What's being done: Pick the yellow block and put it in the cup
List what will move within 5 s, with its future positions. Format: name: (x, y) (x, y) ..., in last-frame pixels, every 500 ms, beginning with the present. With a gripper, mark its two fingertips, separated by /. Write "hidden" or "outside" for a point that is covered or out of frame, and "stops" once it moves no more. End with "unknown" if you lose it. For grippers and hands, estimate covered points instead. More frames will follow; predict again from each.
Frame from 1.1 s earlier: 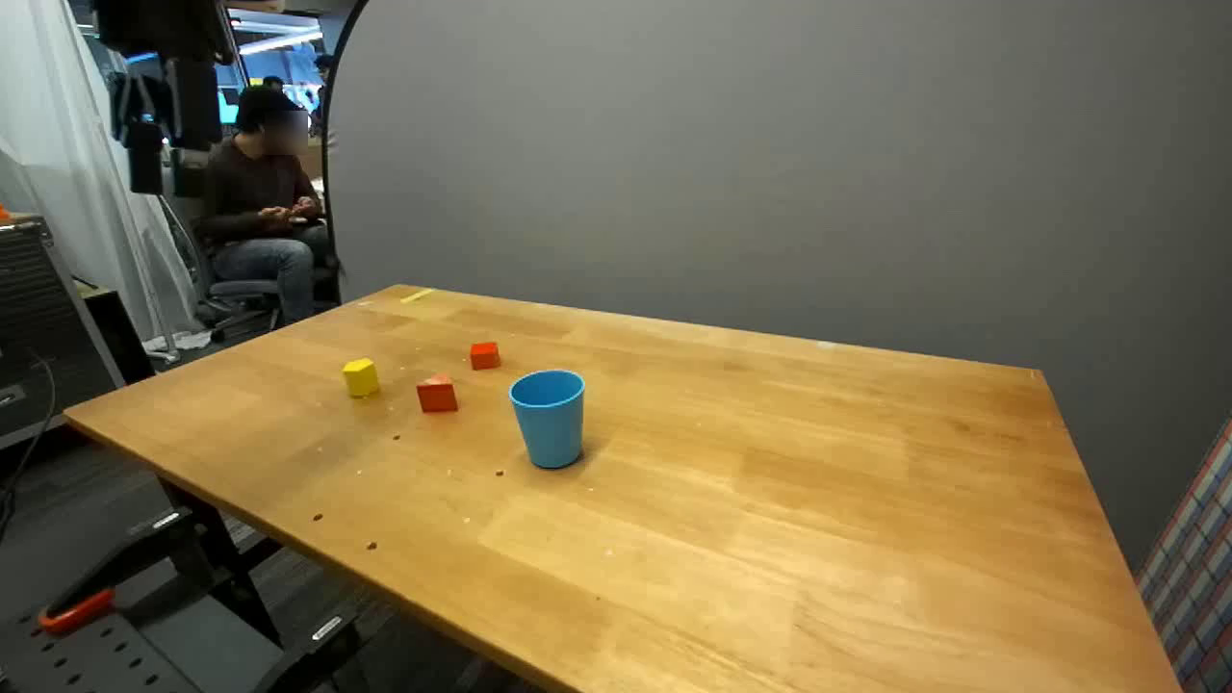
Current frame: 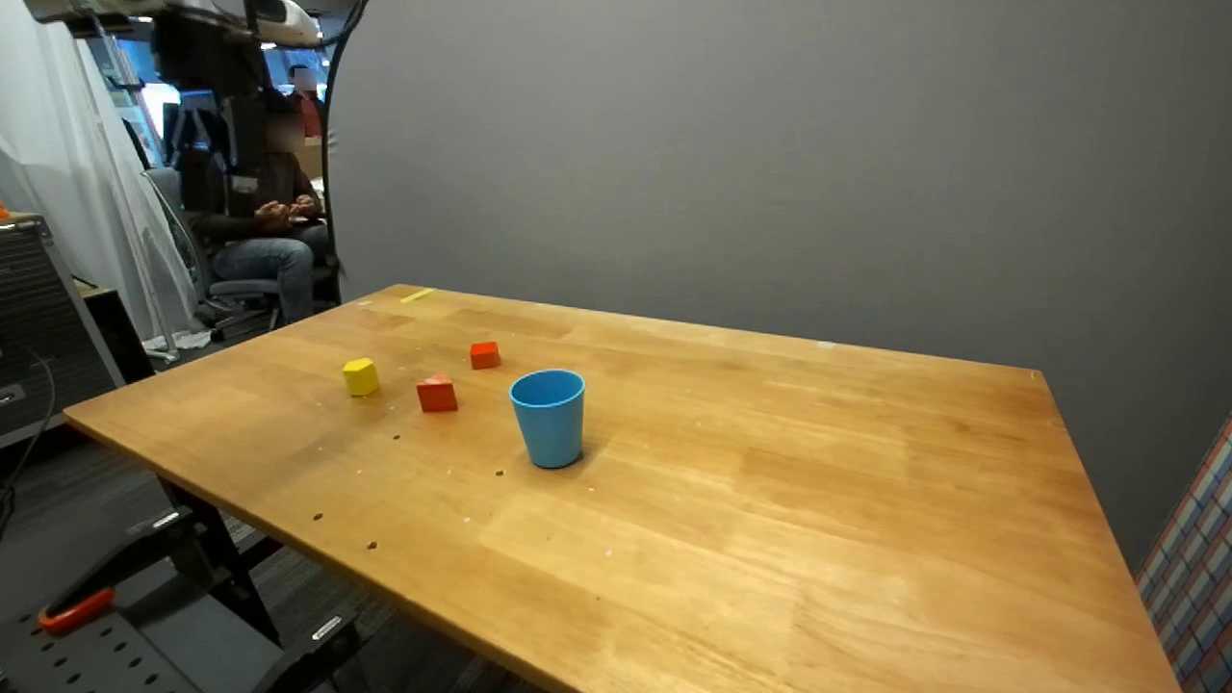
yellow block: (360, 377) (360, 377) (360, 377) (360, 377) (360, 377) (360, 377) (376, 346) (394, 303) (440, 305) (495, 319) (522, 325)
gripper: (244, 218)/(201, 212) (331, 295)/(287, 294) (396, 330)/(356, 328) (398, 350)/(363, 342) (385, 376)/(355, 363) (371, 394)/(356, 384) (378, 371)/(370, 361) (393, 308)/(395, 299) (427, 329)/(442, 315) (491, 345)/(510, 328) (508, 350)/(529, 334)

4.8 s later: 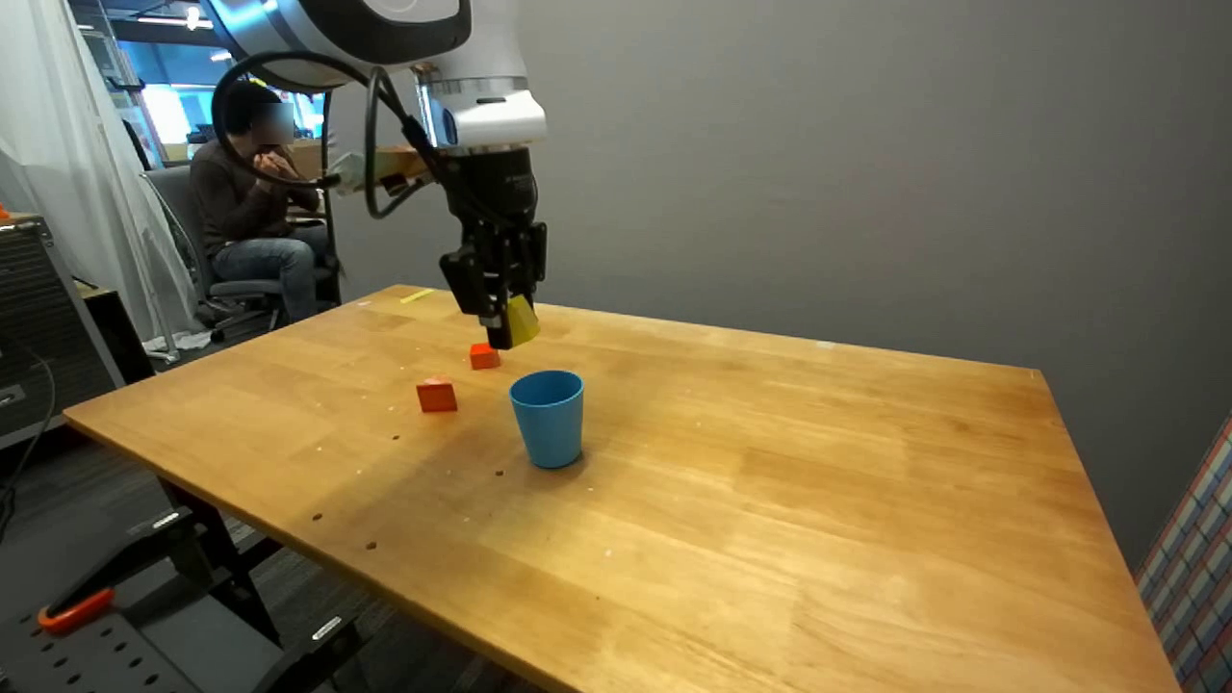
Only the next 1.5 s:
gripper: (503, 348)/(524, 331) (520, 357)/(541, 340) (534, 379)/(556, 361) (500, 363)/(531, 332)

